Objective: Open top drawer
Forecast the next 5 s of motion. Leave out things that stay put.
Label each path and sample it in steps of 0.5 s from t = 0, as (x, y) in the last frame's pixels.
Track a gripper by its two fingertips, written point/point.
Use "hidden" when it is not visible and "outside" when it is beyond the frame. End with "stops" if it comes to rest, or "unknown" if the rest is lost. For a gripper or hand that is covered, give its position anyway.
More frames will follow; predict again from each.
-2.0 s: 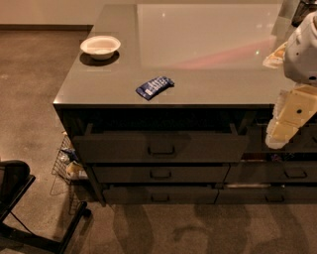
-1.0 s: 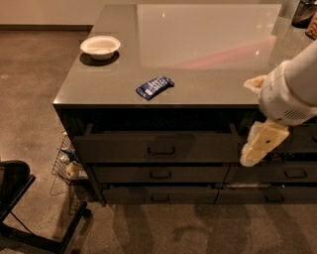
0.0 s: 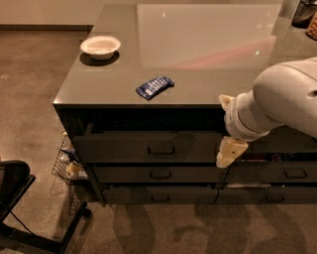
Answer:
grey drawer with metal handle: (161, 141) (161, 141) (161, 141) (161, 141) (161, 141) (161, 144) (161, 153) (162, 155) (162, 157) stops
robot gripper: (220, 98)/(221, 165) (209, 108)/(212, 172) (198, 118)/(204, 179) (197, 126)/(204, 180) (196, 130)/(204, 180) (197, 139)/(201, 174) (200, 160)/(204, 174) (201, 162)/(205, 175) (202, 165)/(206, 177) stops

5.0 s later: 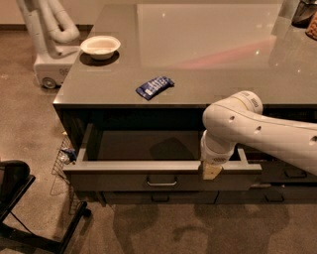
grey drawer with metal handle: (162, 158) (162, 162) (162, 167) stops
robot gripper: (203, 166)/(207, 178) (206, 175)/(210, 187) (209, 184)/(213, 195) (209, 183)/(213, 195) (209, 183)/(213, 194) (209, 177)/(214, 196) (210, 161)/(217, 201) (211, 139)/(224, 203) (218, 137)/(228, 173) (228, 141)/(231, 149) (229, 138)/(232, 144)

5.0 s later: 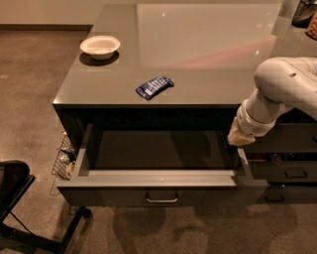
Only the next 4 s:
grey drawer with metal handle: (162, 166) (162, 166) (162, 166) (162, 170) (163, 173) (163, 176) stops
robot gripper: (229, 138)/(232, 144) (225, 140)/(227, 146) (216, 152)/(218, 158) (217, 170)/(219, 176) (222, 181)/(224, 188) (228, 189)/(231, 196) (234, 197)/(238, 204) (234, 192)/(240, 210) (232, 180)/(243, 225)

